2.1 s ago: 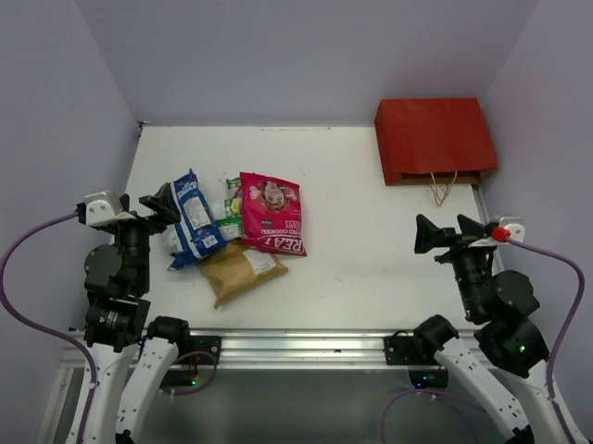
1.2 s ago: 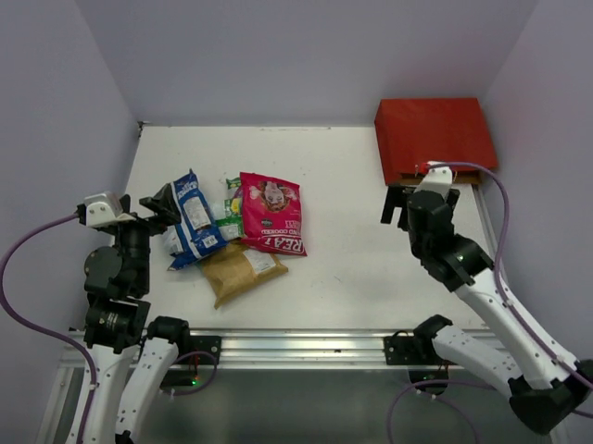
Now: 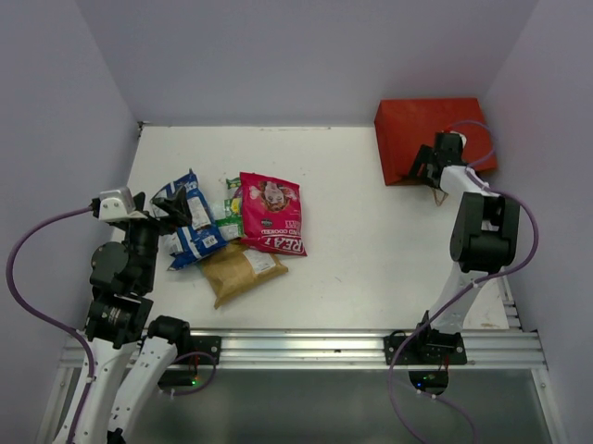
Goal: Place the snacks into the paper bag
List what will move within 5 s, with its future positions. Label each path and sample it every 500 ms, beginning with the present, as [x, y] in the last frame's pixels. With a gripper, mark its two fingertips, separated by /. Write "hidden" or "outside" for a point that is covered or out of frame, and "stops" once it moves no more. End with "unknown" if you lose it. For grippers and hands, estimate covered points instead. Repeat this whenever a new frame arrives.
red paper bag: [435, 141] [427, 146] [411, 157] [405, 164] [405, 164] [404, 163] [403, 161] [402, 159] [396, 159] [369, 159] [356, 170]
robot's left gripper: [144, 191]/[182, 186] [144, 192]/[182, 187] [144, 193]/[182, 189] [142, 194]/[180, 189] [142, 194]/[180, 190] [143, 194]/[181, 190] [143, 194]/[181, 190] [142, 194]/[181, 190] [142, 194]/[181, 190] [150, 193]/[187, 188] [186, 200]/[220, 197]
robot's right gripper: [416, 177]/[440, 186] [415, 182]/[424, 185] [358, 196]/[363, 196] [329, 184]/[348, 182] [374, 192]/[395, 178] [383, 200]/[398, 183] [385, 188]/[394, 173] [381, 181]/[386, 170] [378, 172]/[378, 172] [371, 150]/[371, 150] [368, 161]/[368, 161]

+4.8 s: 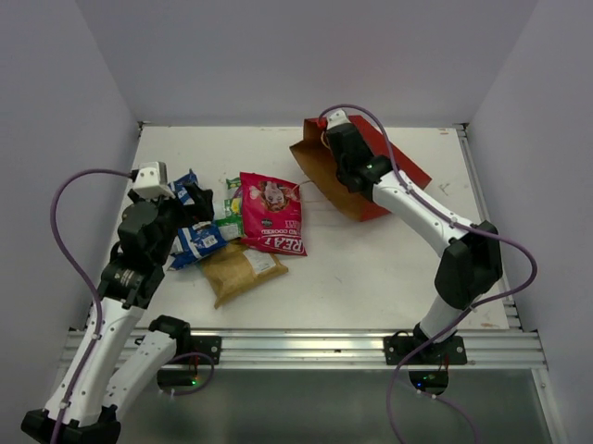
red paper bag: [359, 167] [350, 176] [355, 173] [355, 154] [351, 166] [352, 166] [354, 168] [355, 170] [355, 170] [356, 172] [359, 175]
pink crisp bag: [272, 215] [272, 215] [272, 215] [272, 215] [272, 215] [272, 215] [272, 215] [278, 215] [276, 202] stops
robot's left gripper: [175, 195]/[210, 190] [210, 210]/[240, 206] [217, 214]/[246, 209] [216, 216]/[245, 211] [219, 219]/[248, 215] [224, 229]/[252, 224] [234, 231]/[260, 226] [261, 239]/[266, 238] [255, 213]/[255, 213] [232, 192]/[259, 188] [250, 227]/[273, 216]
robot's right gripper: [369, 155]/[369, 155] [369, 161]/[369, 161] [377, 156]/[377, 156] [382, 156]/[382, 156] [381, 170]/[381, 170] [383, 171]/[383, 171] stops

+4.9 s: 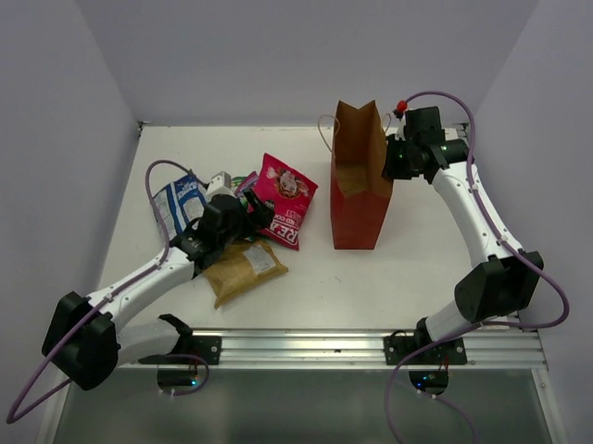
red paper bag: [359, 175] [359, 175] [359, 175] [359, 175] [359, 175] [358, 175] [356, 173] [355, 165] [353, 160] [352, 163] [350, 168]
pink crisp bag: [280, 201] [280, 201] [280, 201] [282, 199] [271, 172] [274, 111] [304, 106] [320, 151] [330, 178] [335, 192] [336, 197]
robot's left gripper: [249, 222]/[272, 212] [258, 237]/[278, 223] [261, 234]/[280, 221] [270, 225]/[275, 221] [266, 189]/[270, 187] [262, 132]/[267, 132] [285, 114]/[290, 115] [295, 160]/[300, 160] [311, 188]/[315, 187] [322, 191]/[326, 189] [325, 196]/[329, 194]
robot's right gripper: [384, 174]/[385, 174] [382, 175]/[384, 175] [382, 176]/[384, 176] [382, 176]/[384, 176] [384, 174]/[386, 174] [381, 173]/[383, 173] [381, 170]/[381, 170] [387, 158]/[387, 158] [382, 160]/[382, 160] stops

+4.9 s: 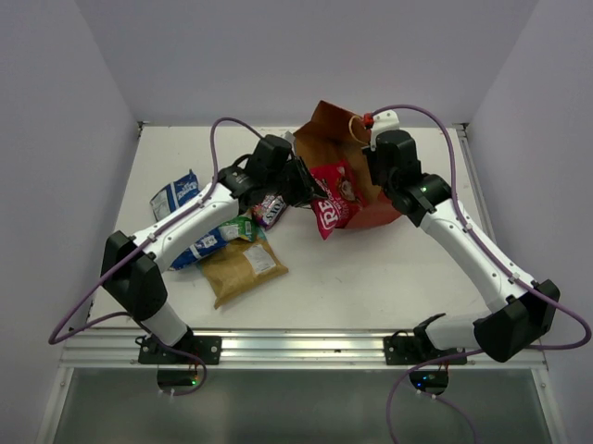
red paper bag: [350, 167] [352, 172] [353, 177] [351, 182] [351, 186] [358, 186] [365, 186] [356, 181] [353, 183] [355, 179] [360, 174]
pink crisp bag: [335, 197] [343, 198] [349, 200] [346, 204] [344, 207] [349, 205] [355, 203] [346, 199] [342, 202] [347, 199] [350, 198]
robot's left gripper: [322, 198]/[326, 196] [334, 202]/[337, 199] [328, 207]/[342, 197] [309, 186]/[335, 174] [240, 188]/[269, 177] [198, 222]/[232, 218] [187, 238]/[221, 239] [208, 241]/[239, 244] [273, 227]/[297, 225] [302, 218]/[302, 218] [312, 193]/[312, 193]

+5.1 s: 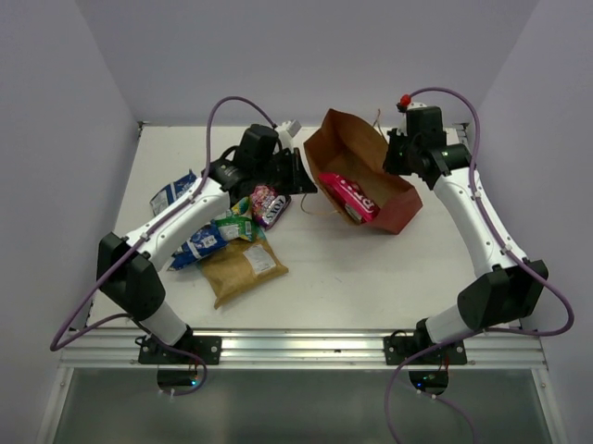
pink crisp bag: [350, 197] [348, 192] [349, 192] [349, 192] [350, 192] [350, 191] [351, 190] [353, 189] [356, 188] stops
large blue crisp bag: [187, 220] [187, 220] [187, 220] [187, 220] [187, 220] [186, 220] [182, 221] [178, 222] stops
purple Fox's candy packet: [264, 201] [264, 201] [264, 201] [264, 201] [264, 201] [264, 201] [266, 200] [278, 195] [284, 194] stops
robot's left gripper: [315, 189]/[315, 189] [315, 178]/[316, 178] [308, 177]/[318, 176] [291, 173]/[317, 172] [213, 203]/[246, 205] [196, 240]/[227, 244] [207, 242]/[226, 245] [238, 197]/[251, 199] [209, 207]/[231, 207] [201, 244]/[229, 246] [211, 245]/[214, 246]
robot's right gripper: [386, 165]/[386, 165] [390, 166]/[391, 166] [388, 165]/[395, 166] [392, 165]/[401, 165] stops

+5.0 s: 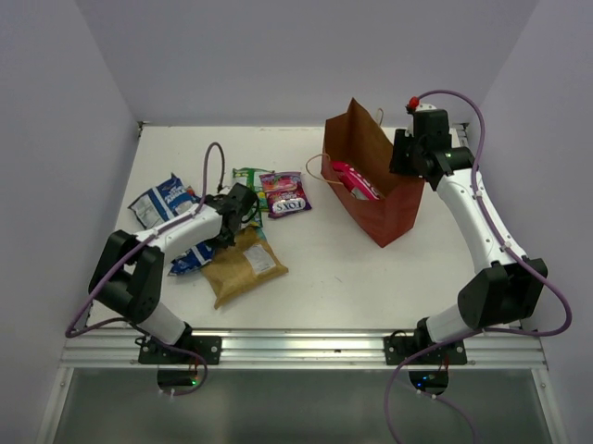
large blue crisp bag: [174, 224] [211, 206] [214, 207] [211, 208] [207, 209] [204, 210] [201, 210] [228, 172] [264, 135] [301, 120] [339, 115]
robot's left gripper: [212, 244]/[213, 244] [252, 198]/[252, 198] [250, 193]/[277, 200] [238, 204]/[263, 214] [239, 207]/[266, 219] [226, 212]/[252, 223] [230, 215]/[234, 217] [239, 160]/[239, 160] [261, 118]/[261, 118] [289, 76]/[289, 76] [340, 75]/[340, 75]

